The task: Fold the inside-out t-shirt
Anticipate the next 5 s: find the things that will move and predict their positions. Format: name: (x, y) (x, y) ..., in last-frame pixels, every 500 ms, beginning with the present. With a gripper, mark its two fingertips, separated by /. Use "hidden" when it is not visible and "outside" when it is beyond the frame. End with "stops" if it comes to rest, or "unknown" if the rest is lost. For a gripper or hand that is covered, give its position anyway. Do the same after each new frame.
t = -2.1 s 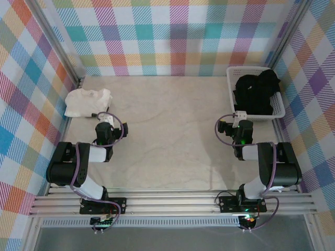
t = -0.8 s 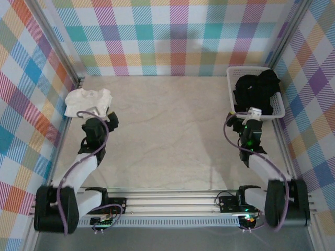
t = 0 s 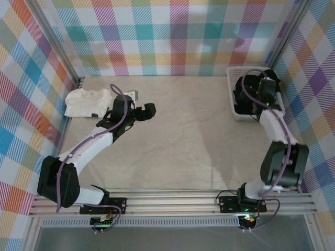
black t-shirt: (255, 93) (255, 93) (244, 87) (211, 78) (155, 111) (147, 122) (147, 122) (147, 122) (147, 122) (149, 120) (159, 99)
white plastic basket: (255, 93) (255, 93) (255, 93) (255, 93) (255, 93) (256, 93) (261, 93) stops
robot's left gripper: (136, 109)/(152, 107) (146, 112)/(162, 111) (142, 114)/(158, 114) (122, 112)/(140, 108) (95, 116)/(114, 108) (117, 120)/(135, 116) (118, 124)/(136, 120) (118, 128)/(135, 124) (132, 137)/(148, 137) (140, 141)/(147, 142) (116, 95)/(116, 95)
robot's right gripper: (246, 92)/(264, 100) (249, 93)/(259, 99) (254, 69)/(254, 69) (211, 40)/(212, 40) (167, 89)/(180, 89) (206, 93)/(218, 95) (218, 93)/(230, 95) (195, 94)/(208, 93) (173, 129)/(183, 127) (180, 113)/(188, 111) (207, 66)/(207, 66)

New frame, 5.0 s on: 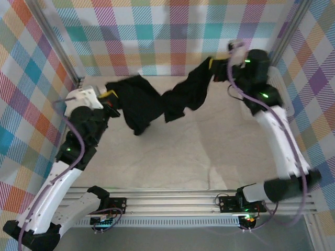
black t-shirt: (160, 97) (157, 120) (164, 128) (166, 127) (169, 126) (180, 128) (187, 131) (180, 125) (174, 123) (175, 121) (170, 101)
robot's left gripper: (113, 91)/(113, 91) (100, 79)/(100, 79) (122, 118)/(136, 115) (116, 132)/(130, 127) (98, 126)/(109, 117) (118, 125)/(129, 121) (156, 145)/(165, 153) (148, 138)/(160, 147) (138, 137)/(151, 141) (146, 140)/(149, 141) (115, 95)/(115, 95)
robot's right gripper: (210, 62)/(210, 62) (224, 55)/(224, 55) (201, 94)/(211, 95) (163, 150)/(172, 144) (136, 151)/(141, 146) (186, 120)/(186, 120) (185, 103)/(185, 103) (192, 80)/(192, 80) (195, 88)/(195, 88) (200, 88)/(200, 88) (229, 67)/(229, 67)

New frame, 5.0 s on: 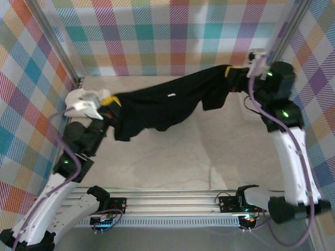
black t-shirt: (170, 101) (172, 104) (171, 109) (172, 120) (172, 120) (172, 120) (172, 120) (172, 120) (172, 120) (170, 117) (168, 115)
robot's left gripper: (116, 96)/(117, 96) (76, 67)/(76, 67) (113, 52)/(113, 52) (126, 88)/(139, 87) (183, 151)/(188, 163) (179, 169)/(180, 177) (182, 168)/(182, 169) (180, 151)/(180, 151) (172, 119)/(172, 119) (171, 119)/(171, 119) (182, 125)/(182, 125)
robot's right gripper: (228, 68)/(228, 68) (267, 64)/(267, 64) (232, 38)/(232, 38) (200, 71)/(209, 70) (204, 120)/(214, 119) (205, 122)/(216, 122) (207, 124)/(217, 123) (198, 140)/(207, 139) (170, 157)/(174, 151) (168, 133)/(172, 131) (176, 123)/(182, 121)

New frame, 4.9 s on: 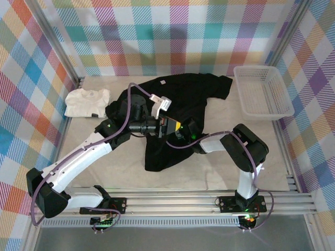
black t-shirt: (167, 115) (173, 118) (174, 123) (169, 126) (164, 130) (160, 132) (161, 127) (163, 122) (164, 118) (167, 118) (170, 119)
robot's left gripper: (180, 125)/(180, 125) (192, 113)/(192, 113) (181, 93)/(181, 93) (149, 77)/(149, 77) (118, 100)/(118, 100) (115, 115)/(115, 115) (137, 116)/(151, 114) (158, 112)/(162, 112) (134, 107)/(134, 107) (137, 122)/(149, 120) (163, 140)/(174, 143)
robot's right gripper: (176, 124)/(181, 122) (171, 117)/(179, 114) (175, 126)/(187, 122) (178, 130)/(178, 130) (165, 123)/(165, 123) (180, 95)/(180, 95) (178, 98)/(178, 98) (178, 101)/(178, 101) (194, 78)/(194, 78) (185, 90)/(185, 90) (183, 88)/(183, 88)

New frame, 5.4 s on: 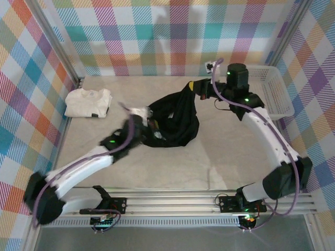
black t-shirt: (172, 119) (175, 125) (178, 131) (179, 133) (179, 133) (180, 132) (175, 137) (170, 142) (169, 137) (169, 133) (171, 140)
robot's left gripper: (155, 123)/(155, 123) (118, 93)/(118, 93) (130, 117)/(131, 116) (144, 126)/(153, 127) (149, 126)/(158, 130) (156, 125)/(157, 126) (156, 114)/(156, 114) (154, 111)/(154, 111) (149, 108)/(149, 108) (129, 98)/(129, 98) (128, 120)/(133, 119)
robot's right gripper: (191, 84)/(191, 84) (209, 81)/(209, 81) (194, 91)/(194, 91) (185, 91)/(185, 91) (186, 91)/(186, 91) (187, 89)/(187, 89) (189, 84)/(194, 83) (176, 144)/(184, 136) (168, 142)/(169, 141) (192, 105)/(192, 105) (172, 117)/(172, 117)

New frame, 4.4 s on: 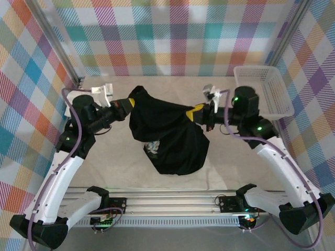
black t-shirt: (169, 132) (171, 140) (174, 145) (173, 144) (171, 144) (169, 146) (169, 146) (171, 146) stops
robot's left gripper: (133, 100)/(133, 100) (130, 113)/(131, 112) (143, 129)/(153, 131) (158, 132)/(161, 133) (154, 116)/(154, 116) (154, 116)/(154, 116) (144, 113)/(144, 113) (131, 114)/(141, 115) (151, 129)/(157, 130) (154, 128)/(159, 130) (159, 123)/(159, 123)
robot's right gripper: (188, 112)/(188, 112) (177, 113)/(177, 113) (170, 118)/(170, 118) (171, 119)/(171, 119) (181, 117)/(183, 116) (172, 137)/(179, 126) (168, 130)/(168, 130) (165, 126)/(165, 126) (165, 127)/(165, 127) (166, 128)/(166, 128) (171, 125)/(171, 125)

